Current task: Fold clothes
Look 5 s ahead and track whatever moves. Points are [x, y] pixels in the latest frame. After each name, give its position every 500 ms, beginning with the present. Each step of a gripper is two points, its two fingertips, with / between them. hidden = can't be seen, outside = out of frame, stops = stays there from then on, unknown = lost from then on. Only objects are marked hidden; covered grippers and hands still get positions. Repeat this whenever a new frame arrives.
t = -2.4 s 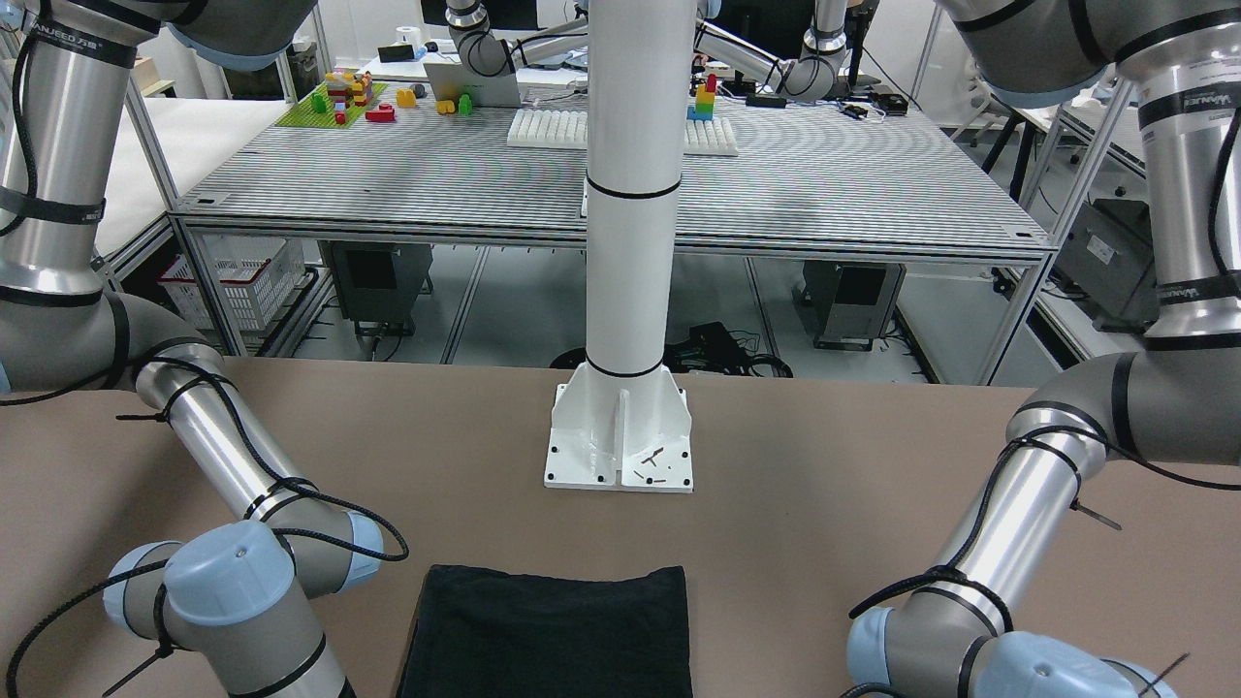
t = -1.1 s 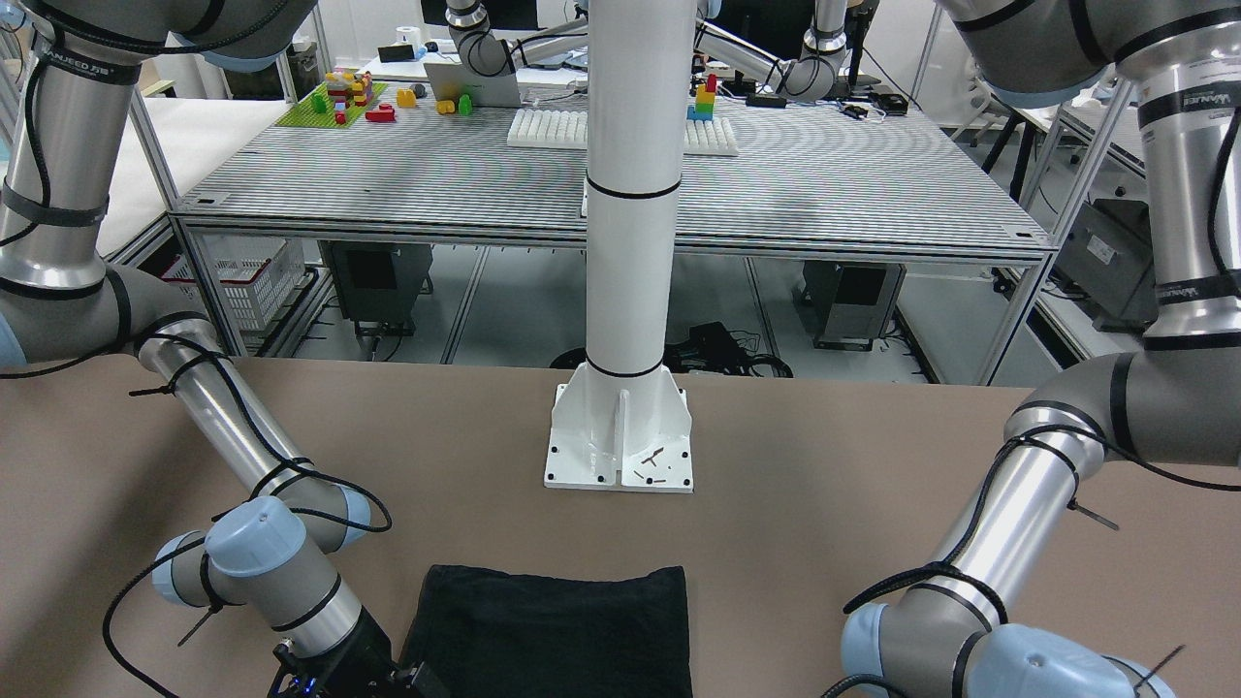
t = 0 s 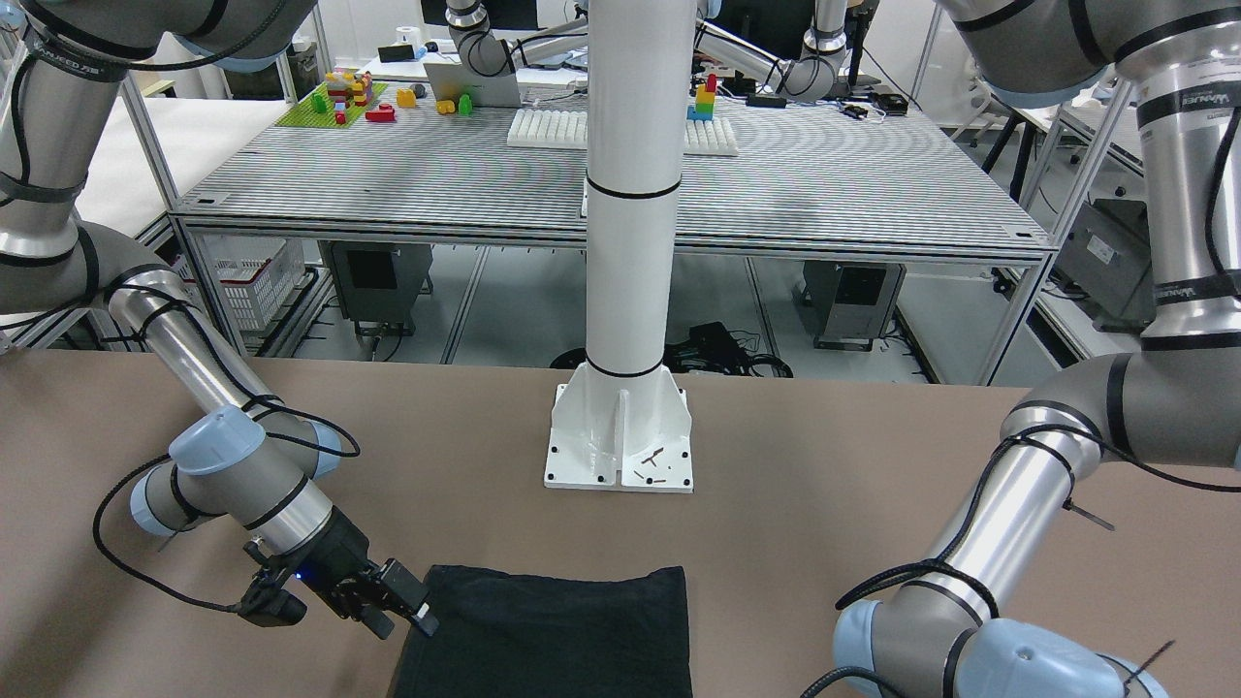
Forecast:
left gripper: [431, 630]/[386, 634] [455, 613]/[409, 617] [479, 596]/[432, 600] [494, 594]/[458, 598] [503, 603]/[486, 606] [505, 609]/[497, 613] stops
right gripper: outside outside outside outside outside outside outside outside outside [670, 595]/[714, 623] [653, 570]/[692, 596]

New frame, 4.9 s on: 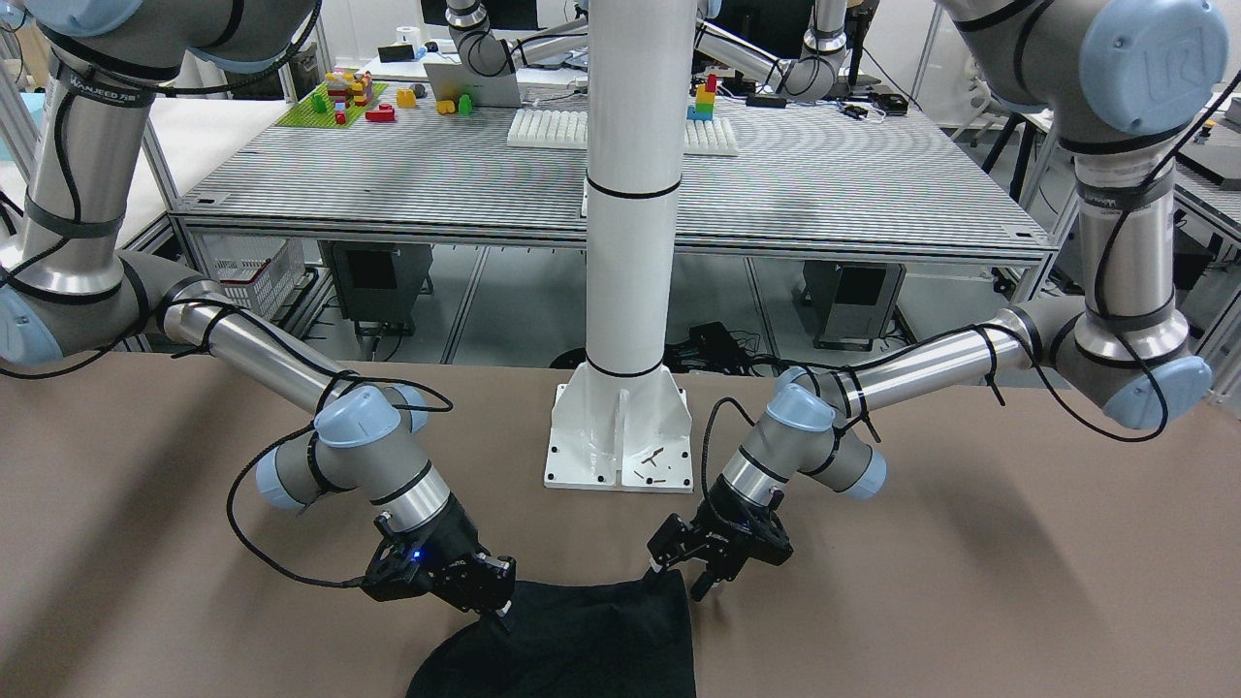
black cloth: [574, 646] [574, 646] [574, 644] [577, 623] [579, 609] [573, 617] [567, 626] [560, 643] [563, 663] [575, 681] hidden
left gripper: [508, 613]/[500, 617] [506, 613]/[499, 617] [509, 606]/[501, 610] [516, 561]/[508, 565] [521, 527]/[513, 531] [516, 545]/[509, 549] [512, 562]/[504, 566] [505, 598]/[498, 602] outside outside outside
right gripper: [652, 570]/[694, 597] [660, 570]/[686, 591] [662, 564]/[670, 570] [675, 525]/[681, 530] [683, 499]/[689, 505] [674, 532]/[681, 538] [665, 565]/[673, 571] [673, 608]/[681, 614] outside outside outside

